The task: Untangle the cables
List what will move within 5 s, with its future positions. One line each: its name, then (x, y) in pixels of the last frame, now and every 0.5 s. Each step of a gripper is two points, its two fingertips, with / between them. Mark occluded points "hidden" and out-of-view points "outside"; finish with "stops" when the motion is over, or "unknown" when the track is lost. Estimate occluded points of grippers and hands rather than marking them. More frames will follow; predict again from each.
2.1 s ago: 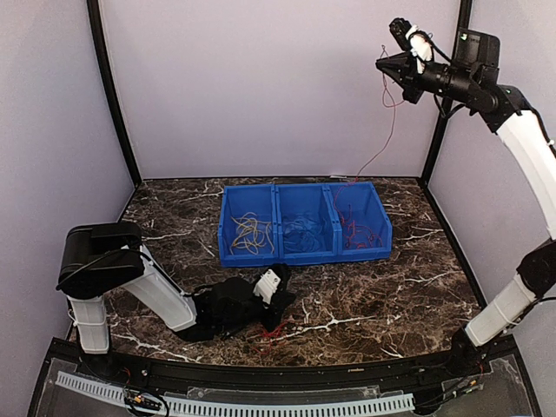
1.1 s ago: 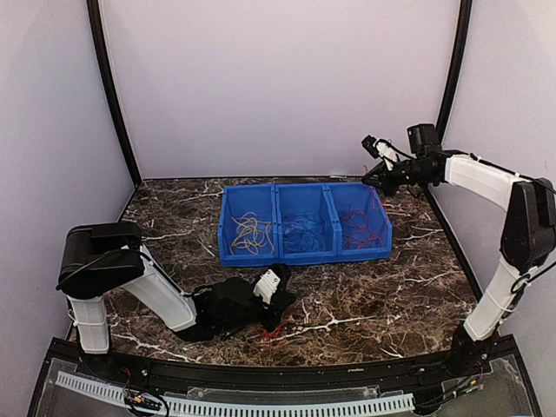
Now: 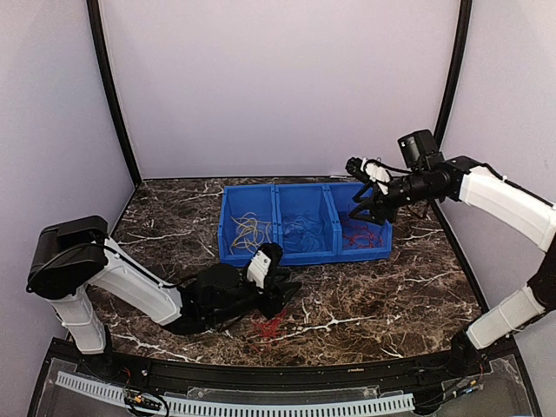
thin red cable: (269, 324) (268, 322) (266, 324) (265, 325) (266, 322) (268, 286) (247, 299) (246, 299) stops
robot's left gripper: (288, 274)/(300, 284) (242, 277)/(256, 283) (223, 312)/(236, 318) (240, 312)/(246, 315) (250, 313)/(252, 313) (235, 287)/(236, 288) (218, 302)/(219, 302) (220, 302)/(220, 302) (210, 304)/(211, 304) (204, 301)/(215, 304) (230, 300)/(242, 311)
robot's right gripper: (350, 216)/(355, 200) (313, 292)/(308, 274) (289, 326)/(283, 309) (283, 318)/(279, 301) (280, 314)/(279, 314) (326, 229)/(326, 228) (372, 193)/(374, 189) (298, 288)/(297, 276) (269, 290)/(272, 279) (268, 299)/(268, 298) (267, 299)/(267, 299)

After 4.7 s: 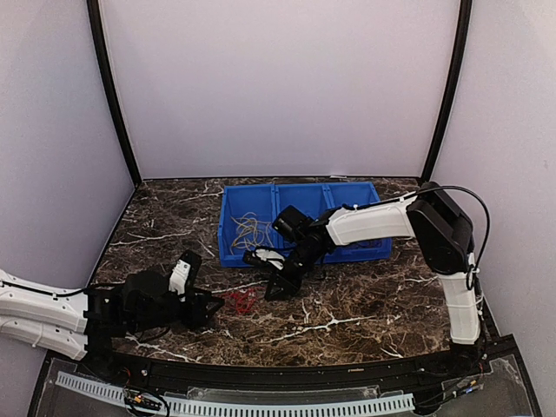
thin red cable: (240, 300) (244, 299) (241, 300) (248, 293) (254, 263) (257, 247) (260, 252) (254, 237) (258, 241) (286, 227) (305, 219)
robot's left gripper: (211, 294)/(223, 301) (241, 305)/(251, 316) (213, 284)/(226, 293) (195, 303)/(207, 305) (212, 291)/(224, 295) (205, 264)/(216, 272) (217, 234)/(231, 248) (232, 260)/(247, 277) (266, 249)/(278, 255) (239, 271)/(240, 272) (180, 278)/(181, 278)
robot's right gripper: (267, 299)/(267, 299) (267, 300)/(267, 299) (268, 301)/(268, 300) (263, 259)/(263, 258) (264, 224)/(264, 223) (267, 202)/(267, 202) (267, 205)/(267, 204) (266, 201)/(266, 201) (266, 201)/(266, 200) (349, 141)/(350, 140) (420, 121)/(421, 121)

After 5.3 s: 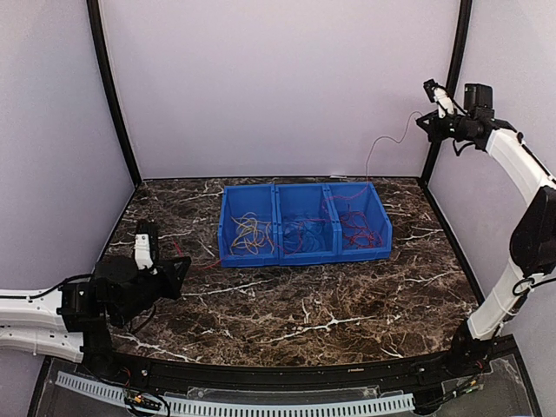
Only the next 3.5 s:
thin red cable: (314, 216) (304, 221) (331, 205) (342, 203) (351, 204) (354, 217) (356, 224) (356, 226)
robot's left gripper: (189, 260)/(190, 260) (257, 184)/(257, 184) (307, 114)/(308, 114) (350, 95)/(351, 95) (344, 102)/(345, 102) (359, 162)/(359, 162) (336, 196)/(356, 195) (284, 193)/(315, 201)
robot's right gripper: (416, 121)/(417, 121) (374, 167)/(374, 166) (384, 184)/(394, 179) (419, 203)/(431, 198) (422, 198)/(434, 193) (420, 199)/(431, 195) (419, 199)/(430, 195) (418, 202)/(438, 194)

